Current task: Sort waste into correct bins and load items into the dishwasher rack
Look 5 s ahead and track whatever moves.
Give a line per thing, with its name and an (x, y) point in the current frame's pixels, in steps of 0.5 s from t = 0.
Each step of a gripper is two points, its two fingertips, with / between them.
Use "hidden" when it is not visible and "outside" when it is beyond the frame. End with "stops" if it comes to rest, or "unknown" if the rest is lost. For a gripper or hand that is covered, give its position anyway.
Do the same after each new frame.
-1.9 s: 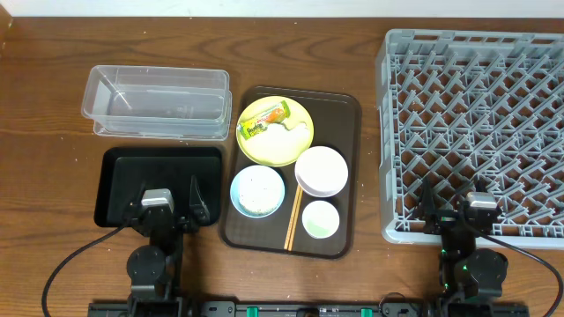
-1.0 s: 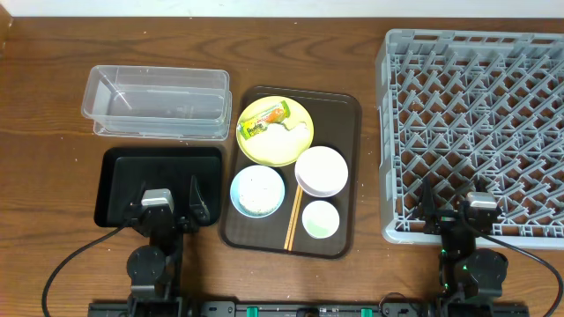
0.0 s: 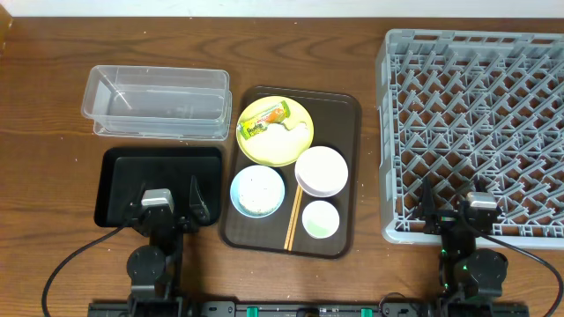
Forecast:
robot's left gripper: (147, 182)/(194, 178) (152, 187)/(195, 180) (153, 175)/(198, 167) (173, 183)/(215, 177) (178, 153)/(219, 144) (228, 111)/(267, 110) (259, 129)/(293, 131) (264, 128)/(290, 130) (266, 122)/(291, 124) (275, 127)/(282, 128) (252, 111)/(258, 111)
robot's right gripper: (425, 178)/(475, 181) (433, 173)/(481, 180) (435, 146)/(484, 156) (425, 146)/(472, 155) (422, 142)/(469, 150) stops

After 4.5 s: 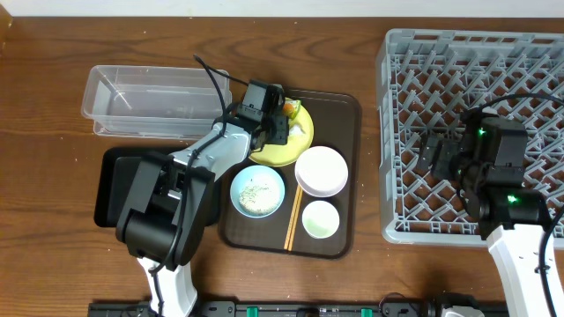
crumpled white tissue: (285, 131) hidden hidden hidden hidden (179, 113) stops
green and orange snack wrapper: (273, 112) (273, 112) (272, 113) (272, 113) (272, 113) (272, 113) hidden (272, 113) hidden hidden (264, 129)
robot's left gripper: (275, 127)/(282, 128) (252, 111)/(258, 111) (175, 94)/(192, 89) (193, 99)/(228, 86) (249, 105)/(284, 91) (252, 91)/(292, 97) (265, 86)/(295, 113) (275, 96)/(299, 125) (273, 100)/(296, 127) (274, 105)/(293, 128) (274, 124)/(284, 136)

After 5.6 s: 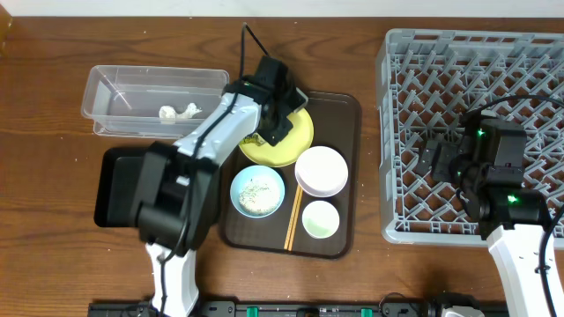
green and orange snack wrapper: (262, 129) (204, 99) (176, 99) hidden (188, 106) stops
robot's left gripper: (276, 127)/(276, 128) (221, 77)/(222, 78) (170, 74)/(201, 82) (204, 127)/(243, 123) (257, 165)/(290, 162) (274, 180)/(297, 180) (271, 185)/(297, 184) (265, 166)/(293, 165) (256, 164)/(283, 157) (258, 169)/(284, 163) (269, 176)/(291, 172)

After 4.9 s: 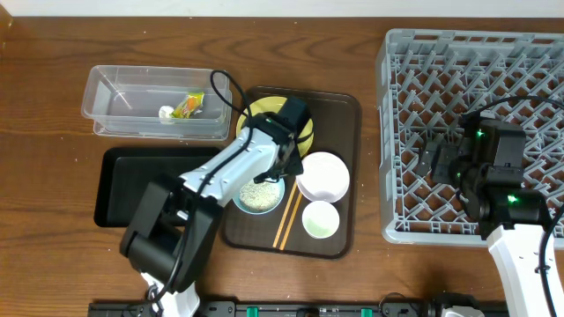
light blue bowl: (257, 188) (259, 188) (252, 184) (250, 177) (204, 167) (193, 170) (184, 161) (182, 156) (182, 156) (182, 167) (179, 154)
white rice: (259, 191) (260, 190) (253, 187) (252, 180) (203, 172) (185, 181) (177, 189) stops
robot's left gripper: (267, 174)/(291, 170) (274, 178)/(284, 176) (275, 182)/(276, 182) (277, 172)/(278, 171) (222, 151)/(223, 151) (197, 161)/(198, 160) (177, 147)/(177, 147) (174, 143)/(173, 143) (174, 143)/(173, 143) (176, 152)/(176, 151) (172, 141)/(172, 141)

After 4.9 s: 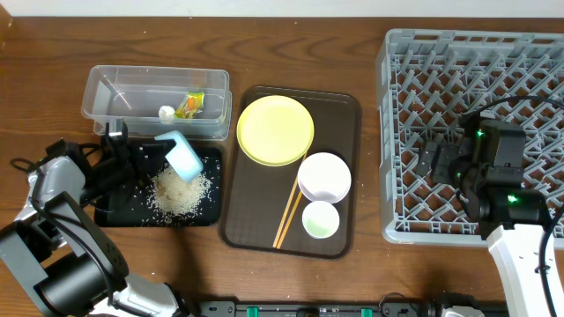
light blue bowl: (180, 155) (178, 152) (190, 153) (234, 175) (255, 187) (264, 193) stops
pale green-white cup: (320, 219) (320, 219) (320, 219) (320, 219) (320, 219) (319, 219) (312, 220) (312, 189) (308, 129) (321, 122) (330, 132)
robot's left gripper: (173, 143)/(173, 143) (171, 141)/(171, 140) (187, 140)/(187, 140) (260, 178)/(261, 178) (270, 185)/(283, 189) (281, 194)/(303, 203) (293, 209)/(309, 220) (303, 210)/(304, 211) (290, 127)/(291, 127) (305, 126)/(305, 126) (319, 142)/(319, 142)
robot's right gripper: (420, 147)/(466, 156) (420, 147)/(467, 156) (420, 147)/(467, 156) (420, 147)/(467, 155) (420, 147)/(467, 155) (420, 147)/(467, 155) (420, 147)/(467, 155) (420, 147)/(467, 155) (405, 127)/(448, 129) (350, 159)/(363, 136) (335, 160)/(338, 123)

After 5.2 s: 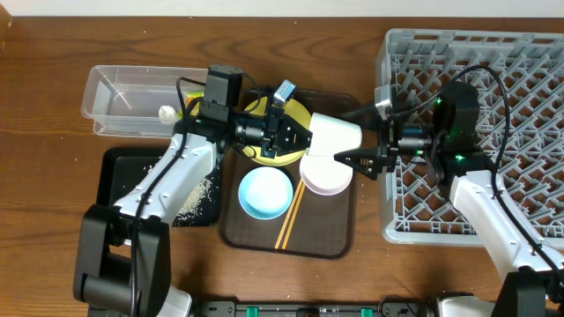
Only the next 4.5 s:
pale green-white cup: (334, 137) (334, 135) (334, 133) (336, 128) (350, 114) (427, 98) (487, 147) (492, 173) (491, 185) (490, 186)
robot's left gripper: (319, 142)/(319, 142) (319, 142)/(319, 142) (319, 142)/(319, 142) (317, 142)/(320, 138) (286, 147)/(296, 142) (239, 140)/(256, 136) (225, 148)/(246, 143) (223, 149)/(244, 145) (222, 151)/(245, 146) (216, 154)/(243, 149)
robot's right gripper: (336, 156)/(337, 121) (336, 153)/(336, 128) (337, 151)/(336, 129) (335, 142)/(338, 124) (346, 124)/(360, 116) (424, 104)/(451, 106) (479, 154)/(509, 163) (490, 171)/(518, 184) (468, 176)/(512, 194) (454, 118)/(491, 131)

